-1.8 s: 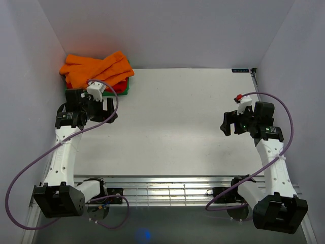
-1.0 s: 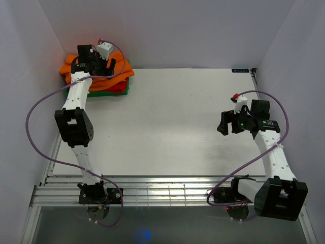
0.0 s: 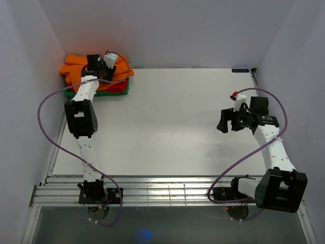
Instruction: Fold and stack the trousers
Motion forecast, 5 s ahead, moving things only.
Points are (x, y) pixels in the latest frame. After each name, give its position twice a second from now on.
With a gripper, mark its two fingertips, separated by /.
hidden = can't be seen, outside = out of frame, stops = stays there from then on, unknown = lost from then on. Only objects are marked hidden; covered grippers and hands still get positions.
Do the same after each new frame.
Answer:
orange trousers: (96, 70) (98, 66) (107, 56) (136, 63) (151, 86) (151, 94) (150, 93) (158, 93) (161, 94) (161, 93) (161, 83)
robot's left gripper: (107, 76)/(113, 79) (110, 74)/(110, 74) (109, 45)/(109, 45) (170, 53)/(170, 53) (212, 99)/(216, 102) (144, 61)/(155, 66) (106, 80)/(118, 80) (129, 91)/(141, 97) (146, 93)/(149, 108) (144, 81)/(147, 91) (137, 59)/(137, 59)
robot's right gripper: (218, 127)/(231, 123) (218, 124)/(232, 120) (220, 116)/(233, 112) (248, 94)/(265, 93) (276, 102)/(293, 103) (224, 122)/(235, 115) (203, 132)/(211, 121) (237, 121)/(238, 121) (241, 122)/(241, 122) (242, 121)/(242, 121) (239, 107)/(240, 107)

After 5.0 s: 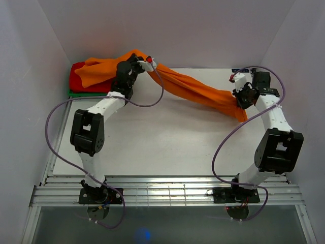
orange trousers: (161, 82) (161, 92) (170, 108) (177, 114) (181, 113) (185, 113) (188, 111) (184, 106) stops
robot's left gripper: (134, 55)/(134, 55) (94, 51)/(95, 51) (138, 108)/(138, 109) (137, 94)/(145, 102) (115, 126)/(123, 138) (116, 138)/(121, 146) (119, 141)/(119, 141) (124, 66)/(127, 68) (96, 98)/(107, 105) (96, 107)/(104, 114) (105, 108)/(105, 109)
robot's right gripper: (239, 105)/(239, 104) (229, 84)/(229, 84) (261, 96)/(261, 96) (268, 85)/(268, 85) (268, 102)/(268, 102) (271, 111)/(271, 111) (270, 111)/(270, 111) (269, 114)/(269, 113) (268, 118)/(268, 118) stops

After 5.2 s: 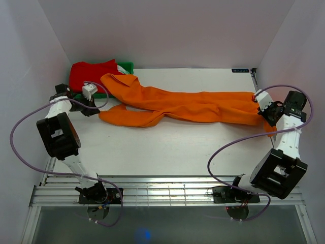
orange trousers: (182, 105) (177, 115) (177, 120) (178, 123) (179, 125) (179, 129) (177, 133) stops
robot's left gripper: (100, 111)/(100, 111) (82, 106)/(82, 106) (75, 105)/(75, 105) (70, 112)/(80, 113) (85, 136)/(91, 138) (82, 155)/(87, 157) (72, 110)/(84, 116) (98, 73)/(107, 78) (108, 73)/(113, 77) (111, 76)/(112, 77) (105, 70)/(105, 70)
robot's right gripper: (266, 118)/(267, 118) (266, 119)/(266, 118) (256, 136)/(257, 135) (274, 121)/(280, 115) (253, 142)/(257, 139) (257, 149)/(261, 146) (263, 130)/(268, 125) (253, 127)/(265, 119) (252, 129)/(265, 122) (252, 129)/(264, 122) (252, 132)/(263, 126)

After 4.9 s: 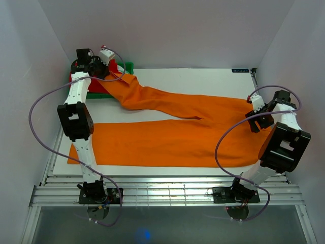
robot's left gripper: (109, 73)/(109, 73) (91, 89)/(91, 89) (83, 124)/(83, 124) (81, 117)/(88, 118) (106, 111)/(114, 114) (100, 120)/(106, 122) (99, 115)/(101, 116) (99, 113)/(101, 114) (96, 113)/(98, 113) (92, 111)/(93, 112) (80, 93)/(82, 94)
robot's right gripper: (252, 131)/(263, 124) (254, 136)/(262, 131) (257, 136)/(262, 132) (251, 135)/(261, 125) (258, 116)/(267, 109) (255, 111)/(262, 102) (253, 112)/(256, 102) (250, 113)/(252, 103) (258, 105)/(259, 95) (255, 107)/(255, 106) (260, 94)/(260, 94)

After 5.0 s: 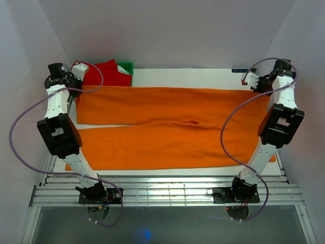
orange trousers: (173, 128) (174, 133) (174, 131) (171, 141) (171, 144) (170, 132) (170, 133) (172, 137) stops
robot's left gripper: (79, 91)/(81, 92) (74, 90)/(76, 91) (71, 101)/(72, 102) (64, 127)/(65, 128) (81, 161)/(82, 162) (81, 133)/(82, 134) (68, 124)/(69, 125) (76, 148)/(77, 149) (64, 138)/(71, 149) (70, 141)/(77, 145) (76, 148)/(84, 154)
robot's right gripper: (261, 92)/(261, 92) (270, 108)/(270, 108) (272, 105)/(272, 105) (270, 141)/(270, 141) (266, 156)/(266, 156) (267, 150)/(267, 150) (263, 150)/(263, 150) (267, 151)/(267, 150) (276, 133)/(283, 118) (213, 129)/(214, 120) (187, 142)/(187, 137)

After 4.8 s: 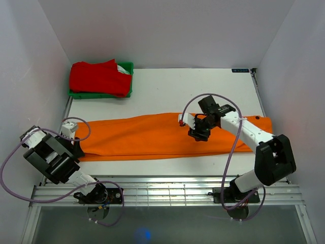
robot's left gripper: (76, 149)/(85, 154) (76, 148)/(84, 156) (77, 150)/(83, 159) (73, 149)/(74, 151) (68, 127)/(68, 127) (74, 152)/(74, 153) (52, 124)/(60, 132) (73, 127)/(80, 131) (74, 128)/(79, 130) (77, 129)/(77, 129) (73, 127)/(77, 128)
robot's right gripper: (196, 140)/(196, 133) (187, 151)/(186, 146) (188, 152)/(188, 151) (188, 151)/(188, 151) (186, 151)/(186, 151) (187, 154)/(187, 154) (190, 159)/(190, 157) (192, 149)/(192, 141) (197, 148)/(198, 143) (197, 149)/(199, 144) (199, 151)/(201, 146)

